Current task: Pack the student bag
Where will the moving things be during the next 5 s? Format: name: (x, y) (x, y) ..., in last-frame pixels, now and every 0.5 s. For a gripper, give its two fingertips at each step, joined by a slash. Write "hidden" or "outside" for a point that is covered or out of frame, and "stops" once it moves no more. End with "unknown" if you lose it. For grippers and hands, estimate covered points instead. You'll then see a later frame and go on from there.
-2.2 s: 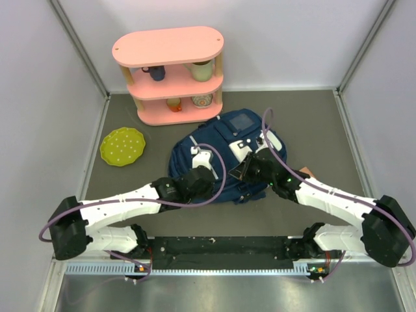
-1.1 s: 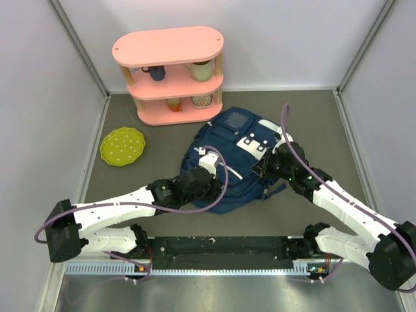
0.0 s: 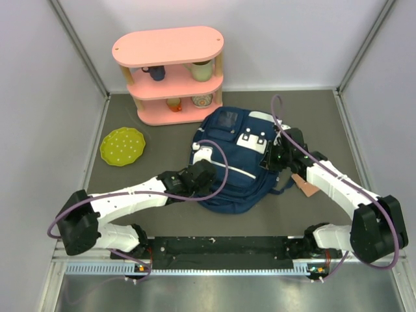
navy blue backpack: (239, 159) (239, 159) (239, 159) (239, 159) (229, 160) (220, 162) (212, 162) stops
robot's left gripper: (208, 185)/(208, 185) (209, 187)/(209, 187) (209, 188)/(209, 188) (210, 188)/(210, 188) (214, 190)/(214, 190) (222, 203)/(222, 203) (206, 198)/(206, 198) (195, 198)/(195, 198) stops
robot's right gripper: (261, 163)/(262, 163) (258, 161)/(271, 167) (253, 172)/(261, 179) (252, 172)/(259, 178) (256, 173)/(256, 173) (248, 162)/(248, 162) (245, 155)/(245, 155) (240, 150)/(253, 151) (248, 164)/(258, 169) (240, 167)/(247, 171) (246, 164)/(254, 169)

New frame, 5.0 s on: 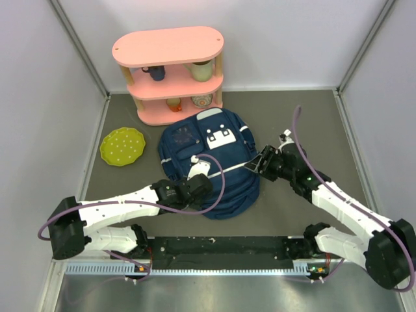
robot's left gripper: (196, 198)/(196, 198) (197, 197)/(197, 197) (190, 192)/(190, 192) (186, 187)/(186, 187) (178, 177)/(178, 177) (156, 173)/(180, 172) (170, 167)/(193, 168) (191, 167)/(211, 169) (232, 165)/(251, 169) (250, 165)/(269, 168) (269, 175)/(286, 176)
robot's right gripper: (245, 166)/(253, 170) (243, 171)/(247, 173) (244, 170)/(244, 170) (242, 167)/(242, 167) (243, 165)/(243, 165) (250, 156)/(265, 163) (313, 163)/(328, 182) (312, 177)/(327, 194) (291, 179)/(301, 190) (299, 166)/(311, 180) (307, 167)/(319, 181)

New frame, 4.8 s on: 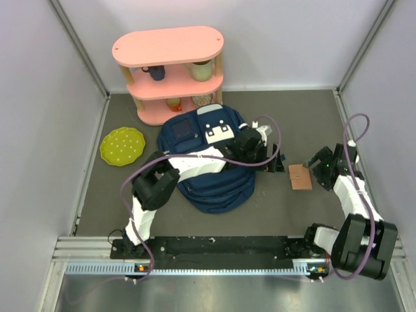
tan leather wallet: (300, 177) (300, 177) (294, 176) (291, 176) (291, 175) (296, 167) (269, 155) (260, 152) (256, 155) (241, 152) (235, 144)
robot's left gripper: (266, 170)/(284, 171) (275, 177)/(292, 177) (282, 178)/(298, 176) (282, 178)/(296, 177) (281, 178)/(295, 176) (269, 169)/(286, 170) (241, 142)/(254, 143) (242, 151)/(253, 152) (251, 148)/(255, 149) (240, 147)/(241, 147) (229, 137)/(229, 136)
robot's right gripper: (305, 166)/(318, 180) (302, 167)/(312, 180) (296, 172)/(302, 179) (294, 173)/(298, 179) (297, 177)/(297, 177) (302, 169)/(302, 169) (276, 154)/(276, 154) (267, 151)/(267, 151) (263, 154)/(263, 154) (262, 148)/(269, 153) (247, 160)/(250, 164)

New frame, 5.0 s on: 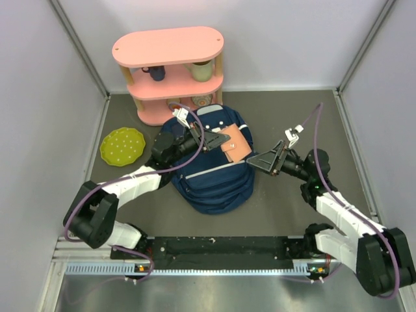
tan leather wallet: (235, 143) (234, 143) (236, 145) (249, 150) (270, 160) (270, 161) (268, 162) (261, 165) (243, 168) (225, 168) (225, 165)
robot's left gripper: (229, 136)/(229, 136) (229, 137)/(229, 136) (231, 139)/(231, 138) (204, 149)/(221, 151) (204, 169)/(222, 184) (208, 171)/(222, 186) (216, 177)/(217, 179) (214, 167)/(214, 167) (210, 155)/(210, 155) (212, 154)/(212, 154) (213, 153)/(213, 153)
robot's right gripper: (247, 159)/(249, 163) (241, 155)/(240, 158) (238, 150)/(238, 150) (255, 154)/(255, 154) (271, 164)/(271, 165) (271, 166)/(272, 166) (271, 166)/(271, 167) (263, 169)/(263, 169) (248, 174)/(249, 174) (226, 171)/(226, 171) (227, 168)/(227, 168)

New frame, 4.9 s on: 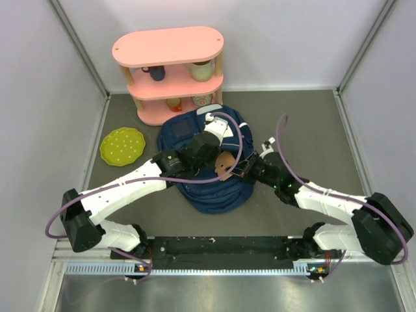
tan leather wallet: (225, 166) (222, 161) (221, 162) (220, 162) (218, 161) (218, 161) hidden hidden hidden hidden hidden
robot's left gripper: (213, 153)/(213, 153) (213, 154)/(213, 154) (214, 154)/(214, 154) (215, 154)/(215, 154) (215, 154)/(215, 154) (215, 154)/(215, 154) (210, 153)/(227, 160) (176, 155)/(197, 156) (180, 163)/(197, 161) (186, 164)/(193, 164) (196, 167)/(196, 167)
robot's right gripper: (227, 169)/(227, 170) (218, 162)/(219, 164) (216, 161)/(224, 167) (222, 165)/(222, 165) (216, 163)/(217, 164) (217, 157)/(228, 164) (243, 167)/(255, 174) (240, 172)/(253, 179) (229, 175)/(242, 180) (229, 168)/(241, 175) (235, 161)/(246, 168)

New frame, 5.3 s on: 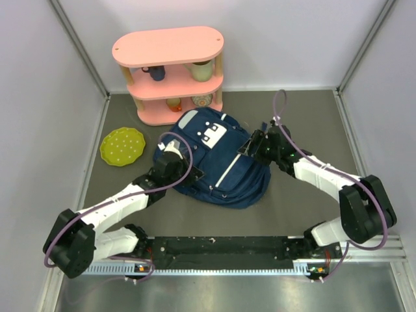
robot's left gripper: (204, 174)/(204, 174) (204, 175)/(204, 175) (204, 175)/(204, 175) (204, 175)/(204, 175) (204, 175)/(204, 175) (204, 175)/(204, 175) (204, 172)/(204, 172) (200, 168)/(200, 168) (186, 168)/(195, 166) (185, 187)/(199, 178) (197, 185)/(206, 172)
robot's right gripper: (239, 151)/(251, 157) (243, 156)/(257, 159) (217, 195)/(227, 195) (206, 191)/(213, 191) (206, 191)/(212, 192) (211, 191)/(211, 191) (218, 189)/(218, 189) (228, 186)/(228, 186) (239, 182)/(239, 182) stops

